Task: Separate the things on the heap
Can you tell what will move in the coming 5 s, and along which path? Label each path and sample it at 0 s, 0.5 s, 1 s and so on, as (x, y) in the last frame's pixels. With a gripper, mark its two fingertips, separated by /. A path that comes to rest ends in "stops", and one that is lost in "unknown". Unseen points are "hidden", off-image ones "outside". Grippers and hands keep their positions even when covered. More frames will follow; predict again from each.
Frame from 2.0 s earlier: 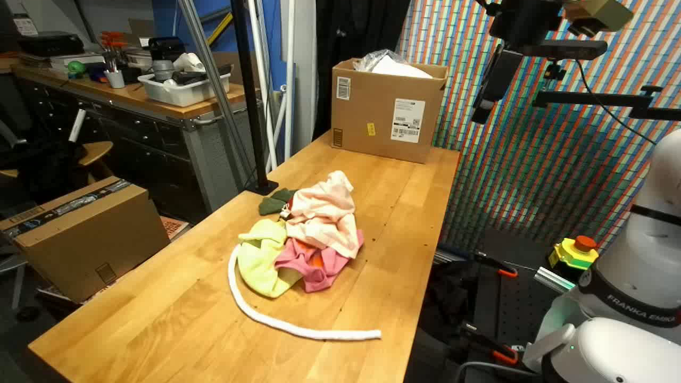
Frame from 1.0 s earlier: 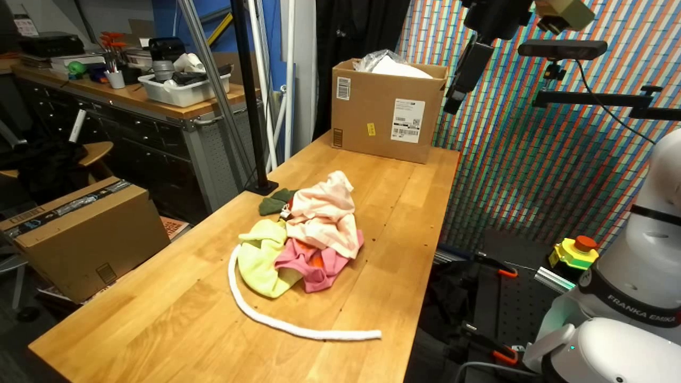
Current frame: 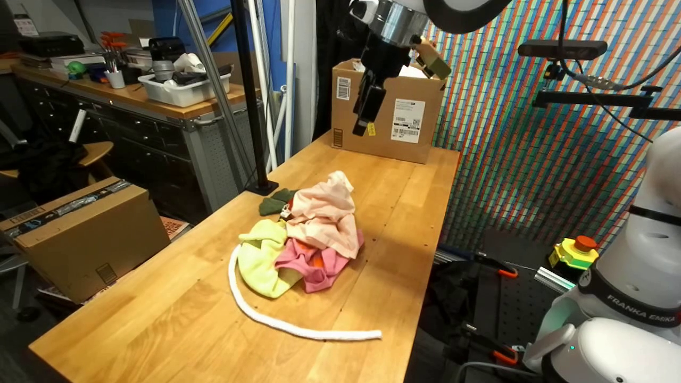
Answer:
peach cloth: (323, 216) (323, 216) (323, 216) (323, 217) (323, 219) (323, 220) (323, 219) (323, 212) (324, 198) (342, 159) (361, 120)
gripper: (357, 112)/(358, 132) (339, 136)/(342, 158) (333, 159)/(337, 181) (331, 179)/(335, 200) (331, 193)/(336, 214) (331, 202)/(335, 218) (332, 206)/(333, 209) (333, 197)/(334, 199) (321, 144)/(321, 145) (332, 74)/(331, 76) (360, 21)/(359, 22)

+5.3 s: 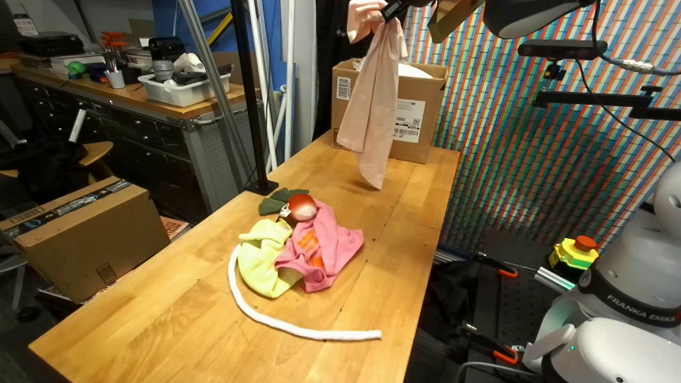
peach cloth: (373, 94) (392, 105) (408, 119) (407, 148) (405, 170) stops
gripper: (385, 16)/(383, 18) (408, 39)/(406, 40) (426, 49)/(424, 50) (429, 56)/(419, 65) (425, 62)/(401, 81) (396, 100)/(374, 118) (370, 144)/(356, 163) (348, 173)/(342, 196) (341, 172)/(342, 199) (313, 167)/(313, 192) (300, 172)/(298, 197)

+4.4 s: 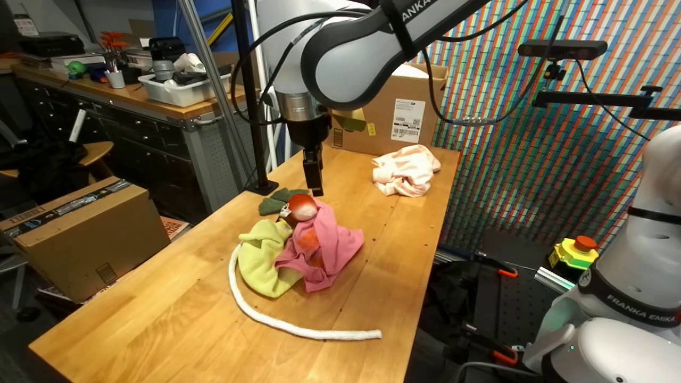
red plush radish with green leaves: (289, 205) (289, 205) (289, 205) (289, 205) (289, 205) (288, 204) (287, 203) (282, 191) (277, 179) (291, 136) (310, 125)
gripper: (318, 167)/(318, 193) (301, 170)/(299, 195) (301, 180)/(298, 203) (307, 190)/(303, 212) (304, 198)/(300, 219) (301, 194)/(298, 216) (303, 199)/(301, 215) (297, 200)/(296, 205) (284, 171)/(283, 174) (293, 132)/(291, 136) (312, 121)/(310, 124)

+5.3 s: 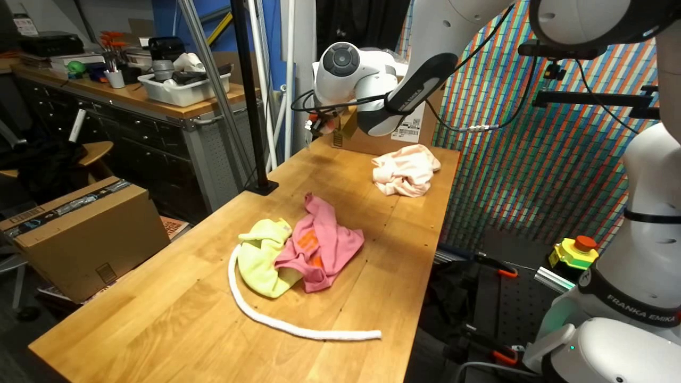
red plush radish with green leaves: (325, 127) (331, 138) (338, 150) (343, 160) (343, 160) (343, 160) (343, 160) (343, 160) (343, 160) hidden hidden
gripper: (324, 121)/(321, 125) (335, 124)/(333, 128) (342, 122)/(331, 136) (342, 123)/(328, 144) (334, 144)/(322, 166) (338, 174)/(330, 197) (338, 191)/(334, 213) (329, 210)/(332, 231) (327, 220)/(334, 240) (319, 228)/(326, 251) (321, 238)/(330, 261)

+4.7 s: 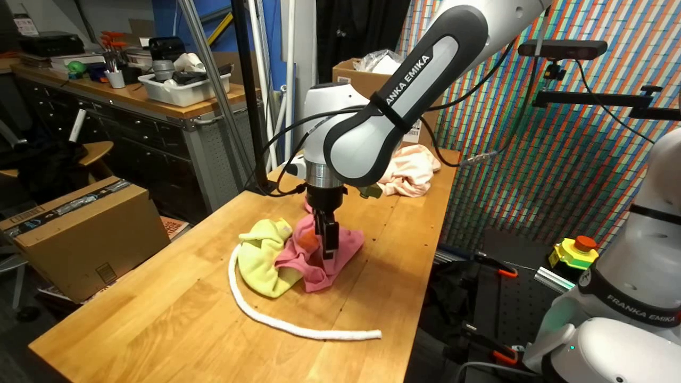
pink cloth with orange print: (319, 246) (319, 248) (319, 247) (318, 246) (319, 243) (334, 230) (348, 220) (359, 223) (370, 227) (376, 242) (381, 256)
gripper: (319, 234)/(327, 257) (321, 238)/(331, 263) (317, 232)/(326, 258) (318, 235)/(323, 256) (317, 239)/(318, 245) (332, 222)/(332, 225) (356, 203)/(356, 206) (370, 202)/(370, 205) (378, 217)/(377, 220) (384, 230)/(384, 233) (386, 248)/(386, 251)

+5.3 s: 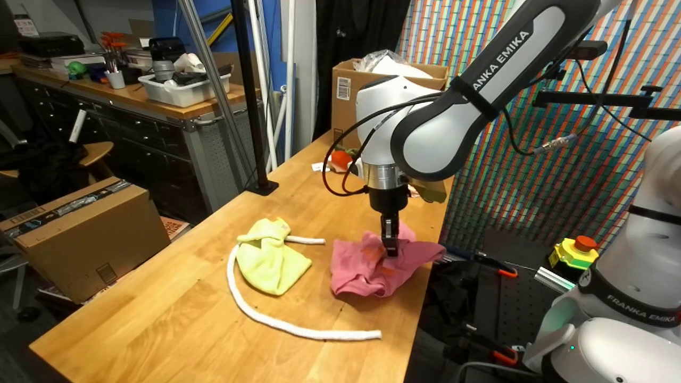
yellow cloth: (271, 257) (271, 257) (271, 257) (271, 257) (271, 257) (271, 257) (271, 257) (271, 257) (271, 253) (271, 246) (270, 239)
white rope: (266, 315) (266, 315) (266, 315) (266, 315) (266, 315) (266, 315) (266, 315) (266, 315) (266, 311) (265, 306) (265, 301)
gripper: (392, 251)/(392, 253) (398, 251)/(398, 256) (395, 239)/(395, 259) (376, 224)/(382, 251) (328, 226)/(334, 256) (285, 225)/(289, 259) (267, 230)/(269, 266) (261, 227)/(263, 263) (263, 217)/(264, 252) (267, 221)/(267, 247) (266, 231)/(266, 237)

